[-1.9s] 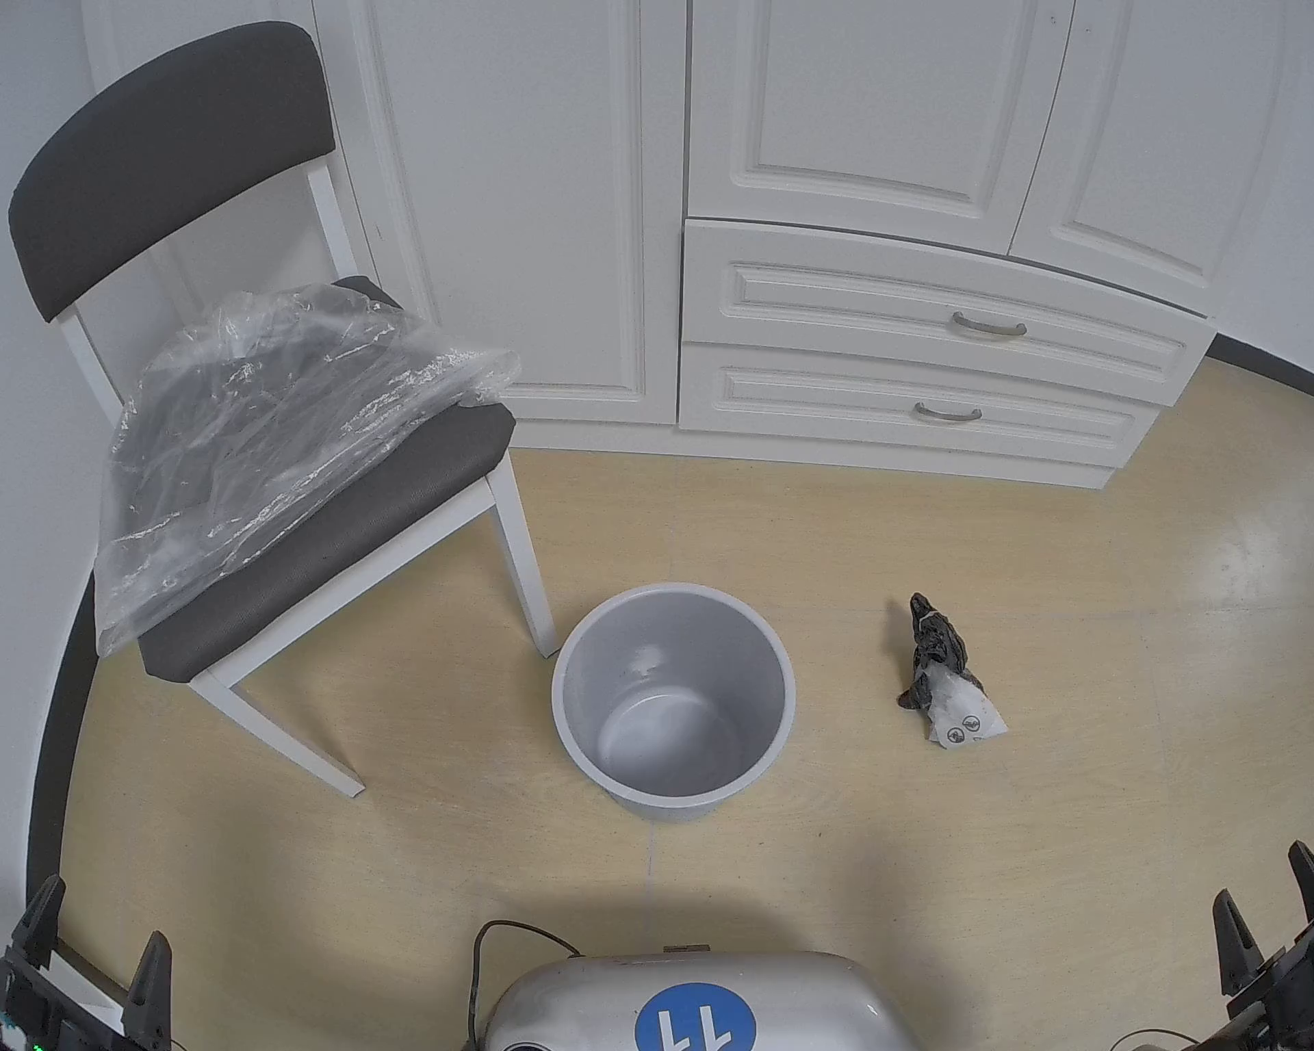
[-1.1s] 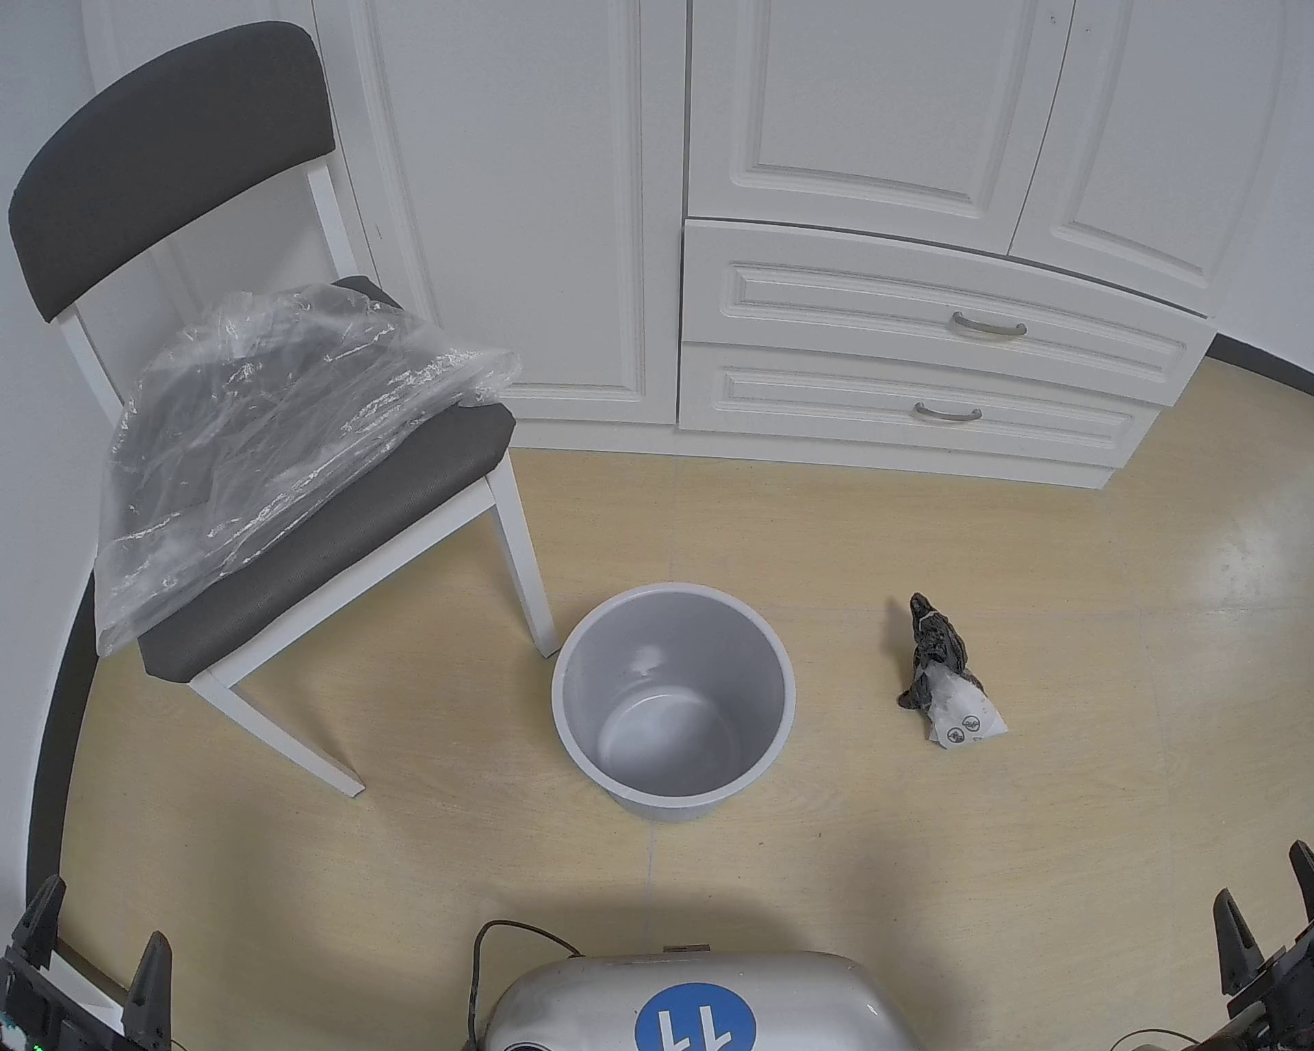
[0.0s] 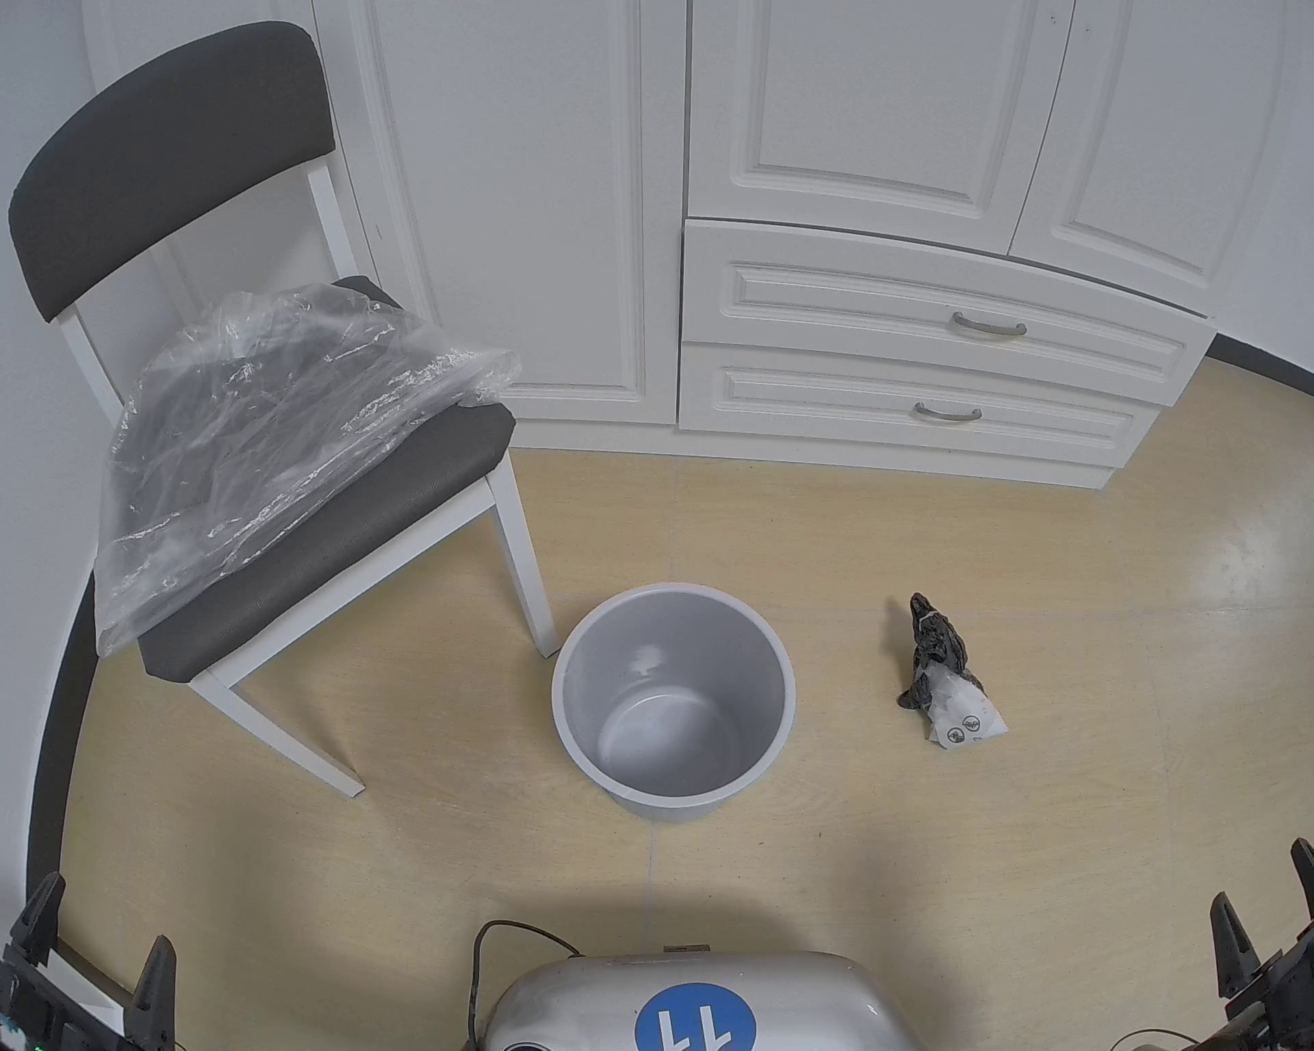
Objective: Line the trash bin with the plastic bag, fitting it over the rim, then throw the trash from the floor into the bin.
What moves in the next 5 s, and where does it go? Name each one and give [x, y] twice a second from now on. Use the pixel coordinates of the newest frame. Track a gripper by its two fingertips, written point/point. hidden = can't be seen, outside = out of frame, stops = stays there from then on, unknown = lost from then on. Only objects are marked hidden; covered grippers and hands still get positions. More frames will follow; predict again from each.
robot's left gripper: [62, 879]/[163, 938] [61, 877]/[163, 938] [18, 839]/[103, 892] outside/[79, 909] [21, 785]/[113, 863] [13, 698]/[104, 745] [19, 635]/[111, 669] [27, 583]/[125, 606] [23, 604]/[114, 622] [17, 631]/[97, 654] [20, 646]/[95, 665]
robot's right gripper: [1222, 896]/[1295, 845] [1222, 896]/[1295, 843] [1227, 890]/[1298, 843] [1274, 855]/outside [1241, 854]/[1306, 795] [1264, 655]/outside [1265, 531]/outside [1195, 389]/[1274, 431] [1169, 402]/[1247, 443] [1194, 427]/[1268, 464] [1190, 439]/[1264, 475]

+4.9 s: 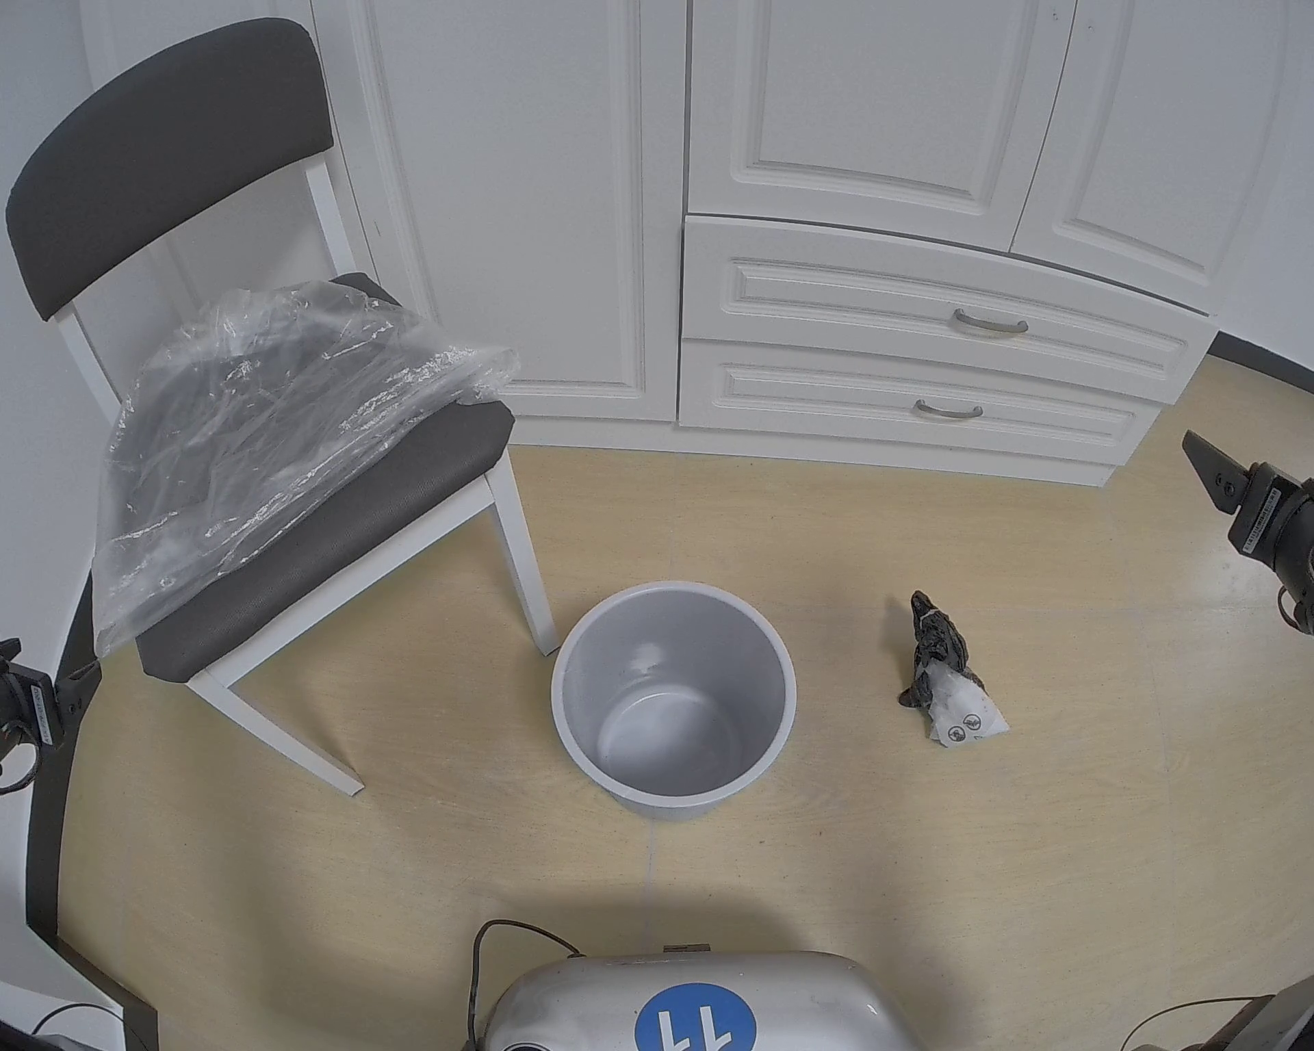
robot's left gripper: [18, 646]/[94, 667] [26, 657]/[99, 672] [22, 635]/[92, 637] [29, 645]/[99, 648] [31, 624]/[101, 627] [47, 599]/[112, 586] [68, 628]/[125, 613] [55, 604]/[106, 579] [76, 595]/[127, 569] [72, 584]/[120, 550] [67, 567]/[108, 538]

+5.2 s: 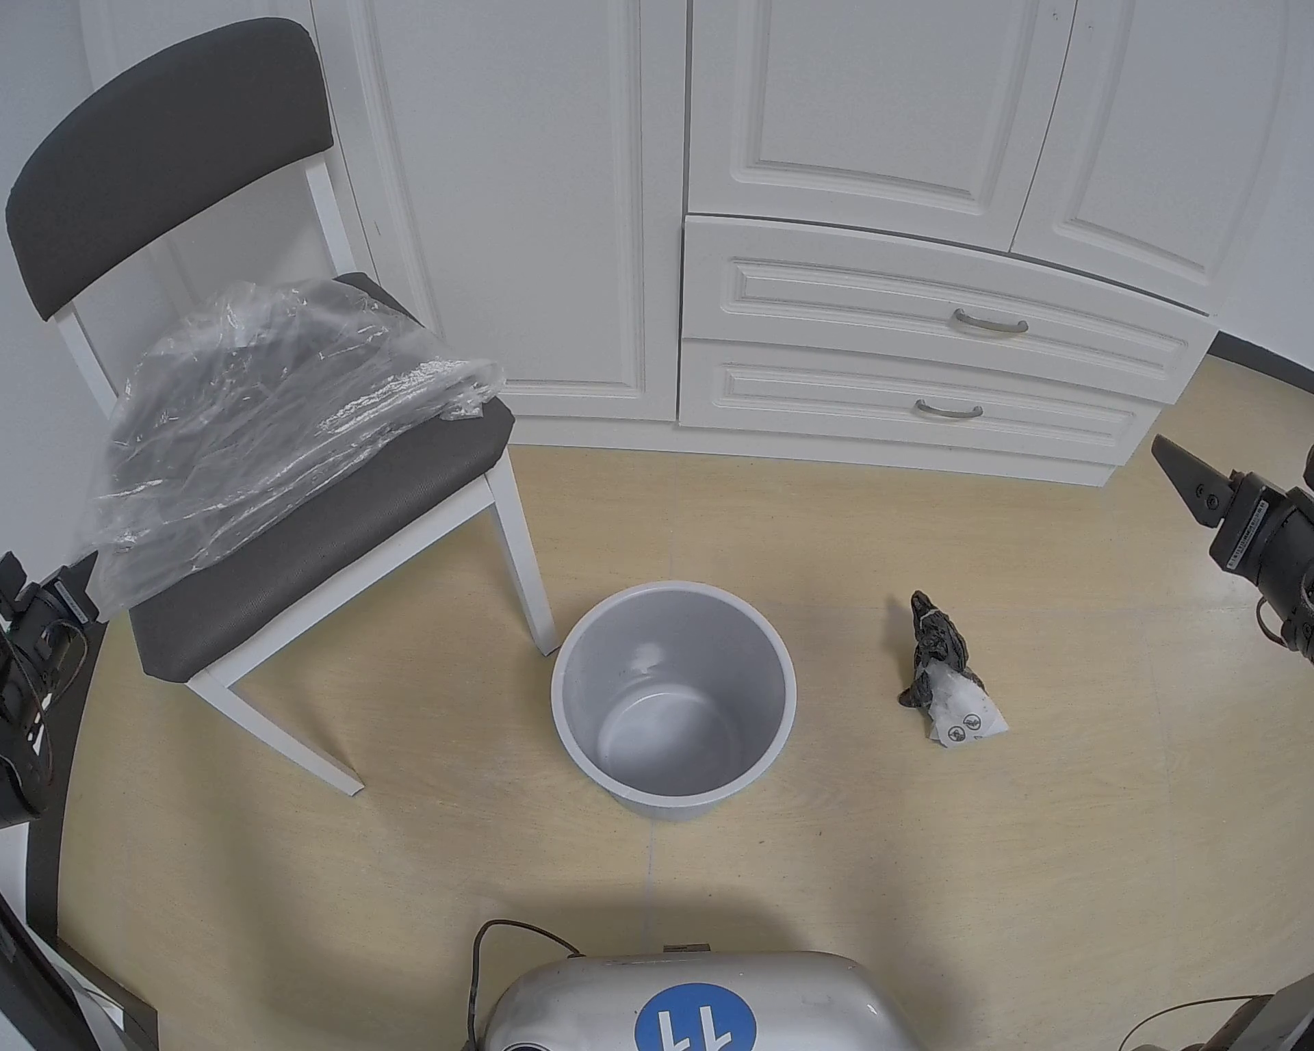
clear plastic bag: [263, 427] [263, 429] [270, 429] [284, 427] [299, 427] [312, 432] [338, 442] [368, 453] [398, 464] [463, 484] [499, 543]
robot's left gripper: [83, 555]/[90, 550] [81, 550]/[84, 548] [82, 503]/[85, 502] [103, 476]/[106, 475] [118, 448]/[122, 448] [131, 428]/[135, 428] [147, 454]/[151, 455] [173, 428]/[177, 429] [268, 387]/[274, 385] [317, 313]/[324, 310] [302, 295]/[308, 292]
robot's right gripper: [1160, 443]/[1232, 477] [1132, 465]/[1208, 486] [1152, 483]/[1228, 491] [1135, 519]/[1215, 511] [1124, 557]/[1211, 530] [1103, 574]/[1194, 546] [1058, 600]/[1147, 577] [1043, 584]/[1138, 557] [1017, 610]/[1116, 567] [950, 685]/[1060, 624] [911, 717]/[1024, 650]

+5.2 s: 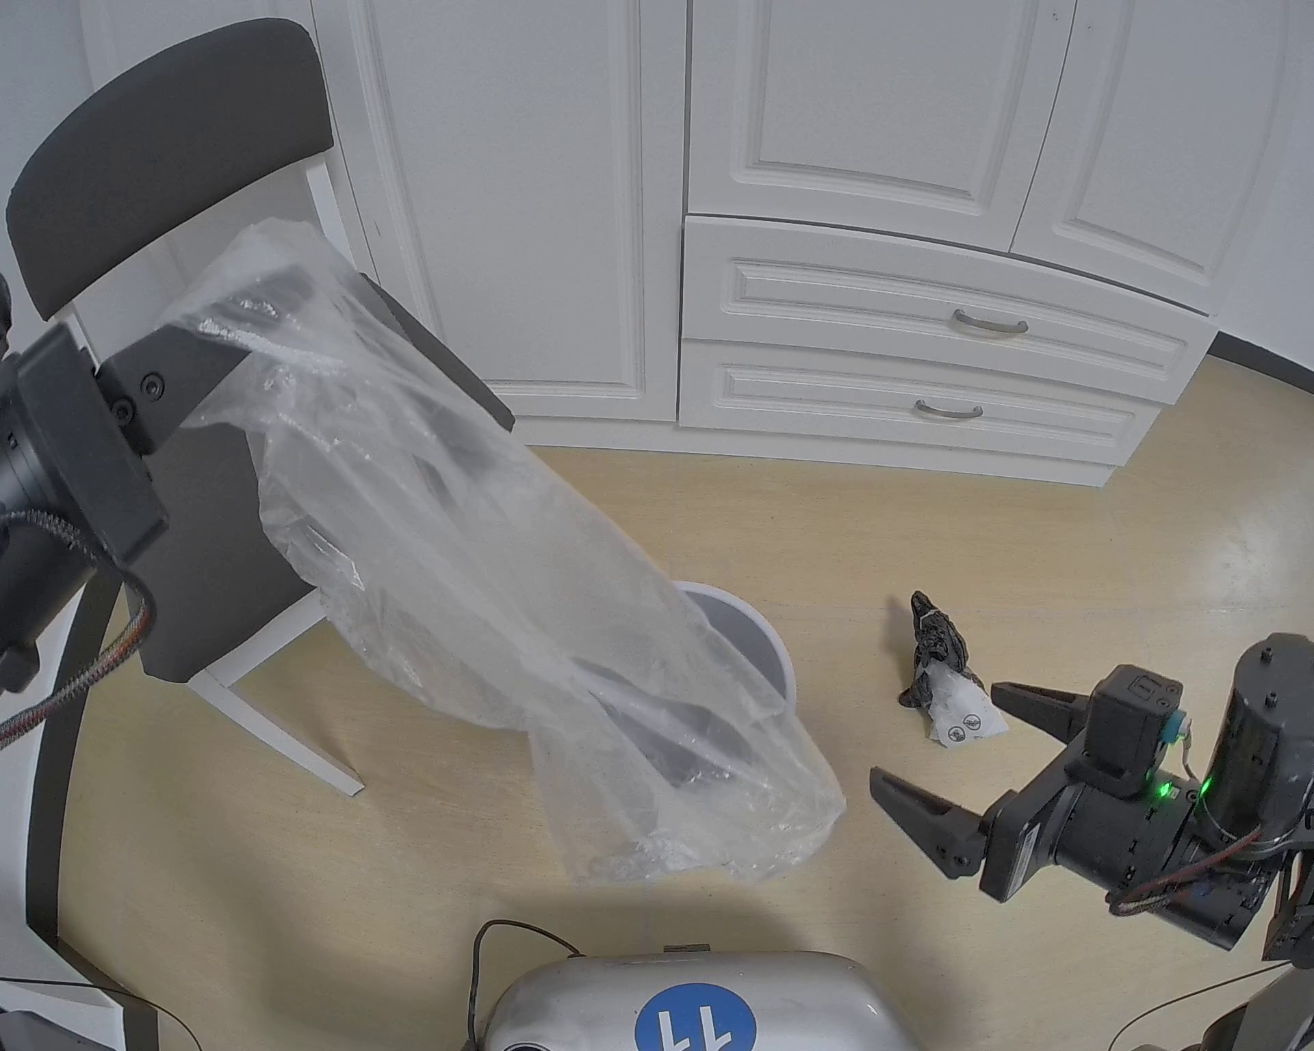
clear plastic bag: [505, 577] [462, 616] [394, 573] [322, 517] [311, 528] [287, 532] [251, 527] [231, 536] [224, 551] [228, 548] [233, 539]
robot's left gripper: [296, 281]/[302, 277] [304, 283]/[311, 279] [208, 237]/[213, 233] [120, 203]/[124, 198] [114, 202]/[117, 197] [75, 186]/[77, 181] [6, 167]/[7, 161] [2, 167]/[3, 161] [16, 170]/[17, 163] stops
robot's right gripper: [880, 773]/[995, 692] [815, 894]/[926, 782] [670, 711]/[811, 684] [583, 816]/[739, 763] [536, 704]/[689, 704] [545, 717]/[681, 722] [536, 738]/[663, 737] [501, 773]/[624, 765] [475, 806]/[596, 797] [456, 802]/[579, 795] [470, 806]/[588, 800]

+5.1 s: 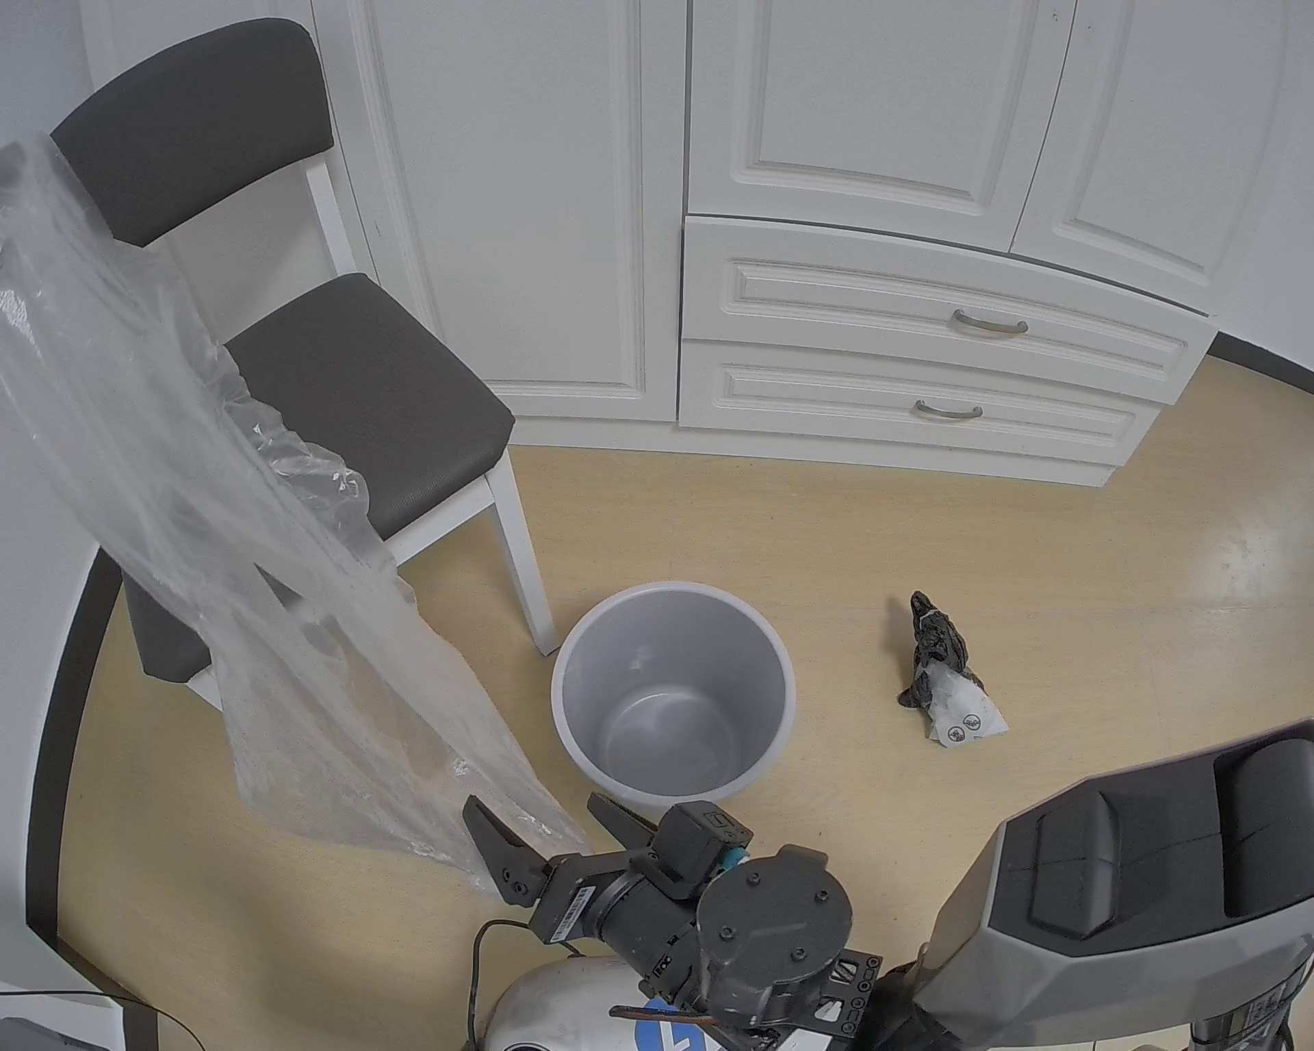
clear plastic bag: [234, 538] [244, 521] [253, 512] [255, 515] [259, 513] [302, 517] [369, 575] [513, 647] [604, 642] [626, 690] [630, 699]
robot's left gripper: [16, 159]/[17, 153] [12, 163]/[13, 157] [7, 160]/[8, 154] outside outside [28, 193]/[29, 188] [132, 282]/[136, 280] [236, 483]/[244, 489] [253, 586]/[261, 594] [248, 611]/[256, 618] [243, 613]/[250, 621]
robot's right gripper: [474, 804]/[591, 800] [512, 706]/[638, 713] [537, 671]/[659, 685] [551, 673]/[661, 693] [558, 666]/[666, 689] [615, 661]/[622, 662] [661, 659]/[668, 658] [811, 541]/[818, 540] [923, 512]/[930, 509] [963, 555]/[970, 551] [977, 587]/[984, 582]

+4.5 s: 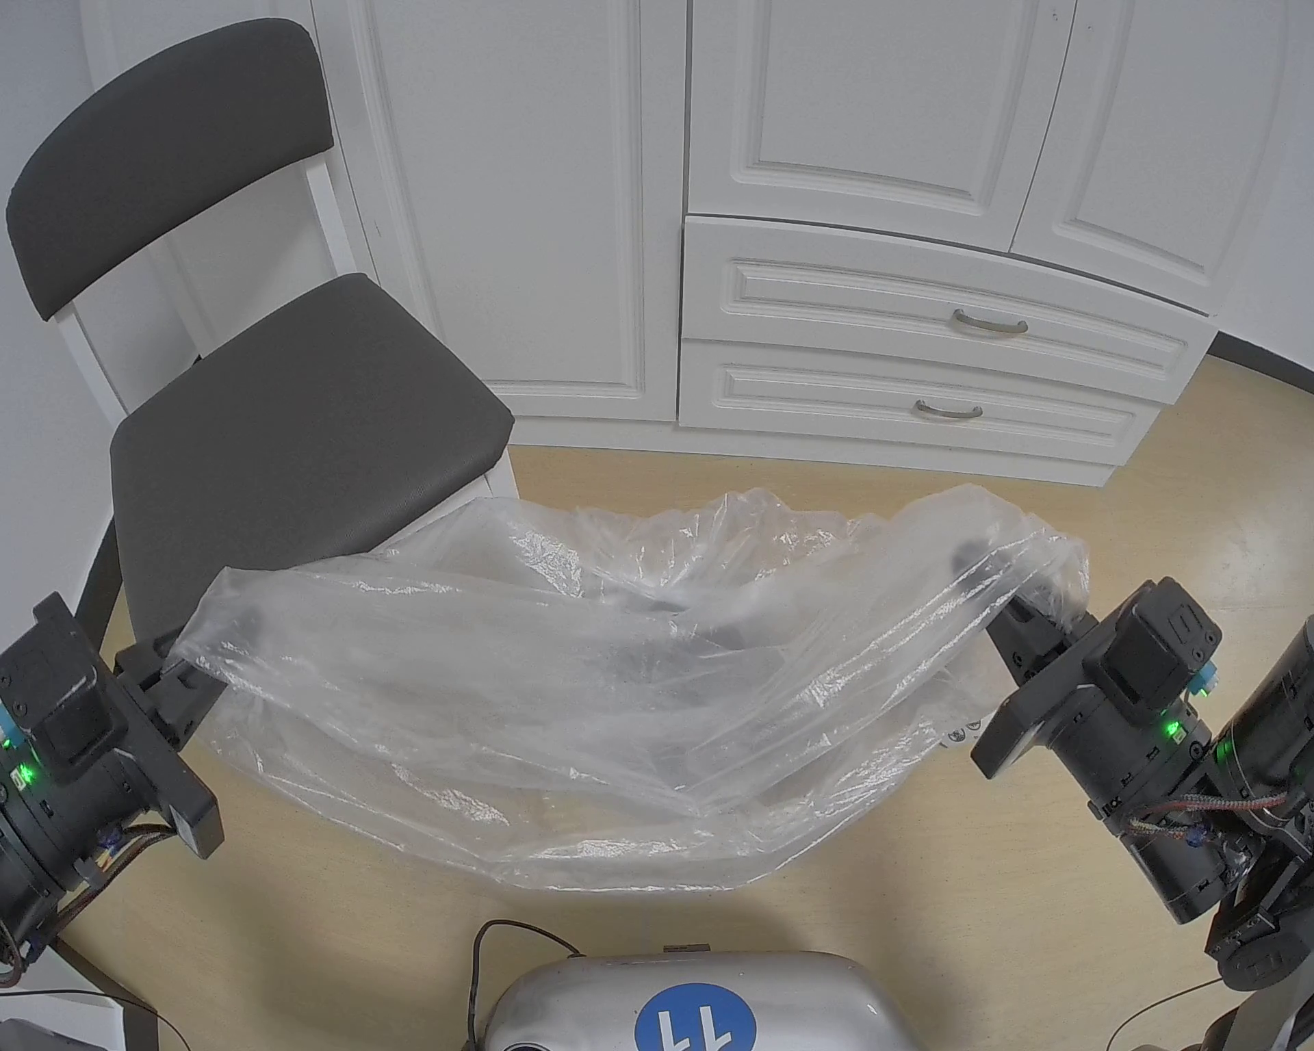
clear plastic bag: [626, 690] [630, 699] [632, 686] [643, 700] [655, 698] [677, 659] [685, 660] [678, 685] [673, 686] [669, 690] [663, 704]
robot's left gripper: [248, 611]/[256, 618] [243, 613]/[250, 621] [228, 607]/[235, 614] [234, 606]/[242, 614] [296, 514]/[304, 519] [572, 472]/[583, 480] [647, 504]/[658, 511] [665, 558]/[675, 565] [659, 568]/[668, 574] [680, 611]/[688, 616] [680, 623]/[688, 628]
robot's right gripper: [963, 555]/[970, 551] [977, 587]/[984, 582] [1004, 605]/[1011, 600] [1002, 627]/[1009, 622] [971, 642]/[978, 636] [873, 601]/[881, 594] [707, 599]/[716, 594] [722, 651]/[730, 646] [737, 631]/[744, 627] [735, 640]/[741, 637] [720, 658]/[726, 655]

